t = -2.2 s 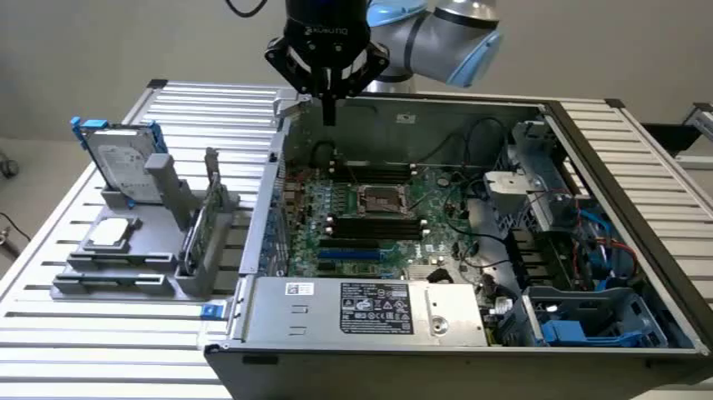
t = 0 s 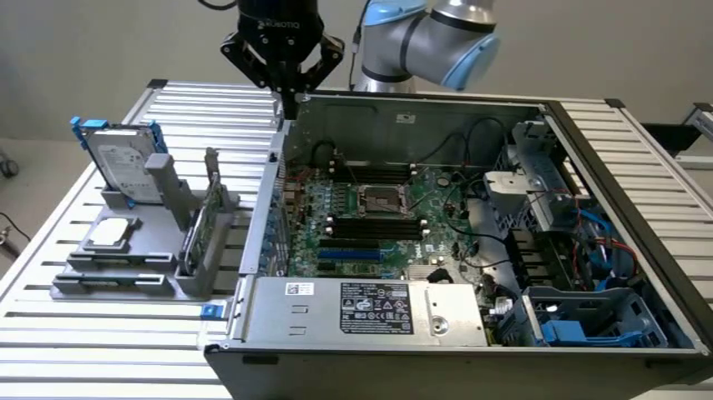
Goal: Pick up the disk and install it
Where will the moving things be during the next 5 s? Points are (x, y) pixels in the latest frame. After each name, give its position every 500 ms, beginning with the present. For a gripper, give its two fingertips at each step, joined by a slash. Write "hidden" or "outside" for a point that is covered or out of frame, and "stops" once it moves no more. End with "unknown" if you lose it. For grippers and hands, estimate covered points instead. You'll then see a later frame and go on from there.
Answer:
gripper: (292, 121)/(291, 121) (274, 117)/(273, 117) (252, 113)/(251, 112) (234, 109)/(234, 109) (218, 105)/(217, 105) (201, 101)/(200, 101) (184, 99)/(184, 99) (167, 98)/(167, 98) (151, 97)/(150, 97) (134, 97)/(134, 97) (119, 96)/(119, 96)

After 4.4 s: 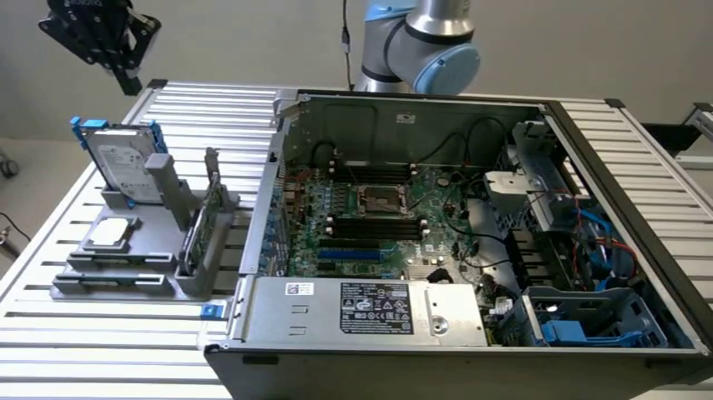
gripper: (138, 97)/(137, 97) (122, 96)/(122, 96) (107, 95)/(107, 95) (92, 93)/(92, 93) stops

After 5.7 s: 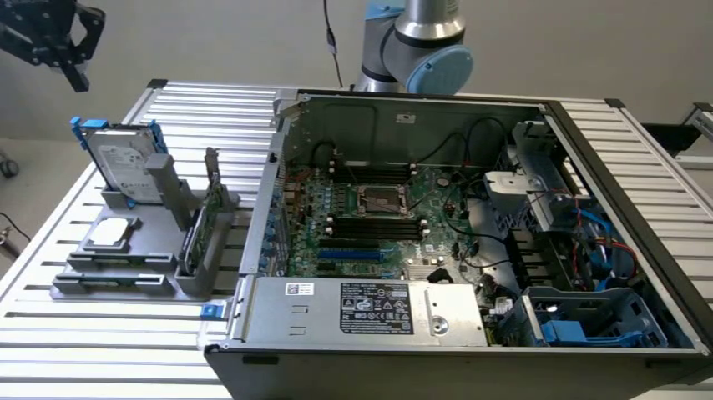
gripper: (86, 93)/(85, 93) (85, 93)/(85, 94) (85, 94)/(84, 95) (85, 96)/(84, 96) (85, 98)/(85, 98) (86, 101)/(85, 101) (87, 103)/(86, 103) stops

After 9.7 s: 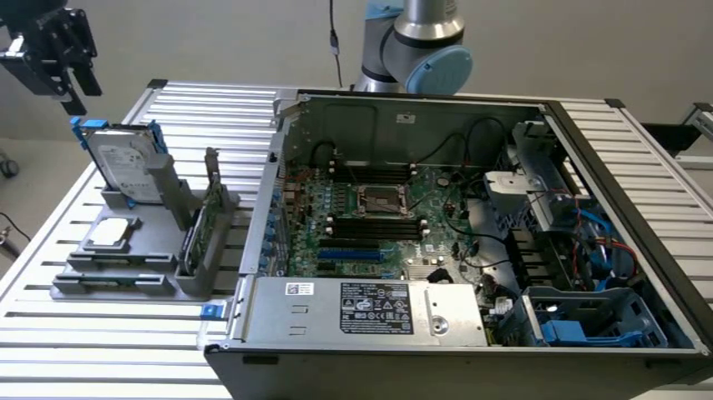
gripper: (96, 100)/(83, 119) (96, 100)/(82, 119) (96, 100)/(82, 119) (97, 101)/(83, 120) (99, 104)/(85, 123) (101, 108)/(88, 127) (104, 114)/(91, 133) (106, 119)/(94, 138) (109, 124)/(96, 143) (111, 128)/(98, 148) (112, 132)/(98, 151)

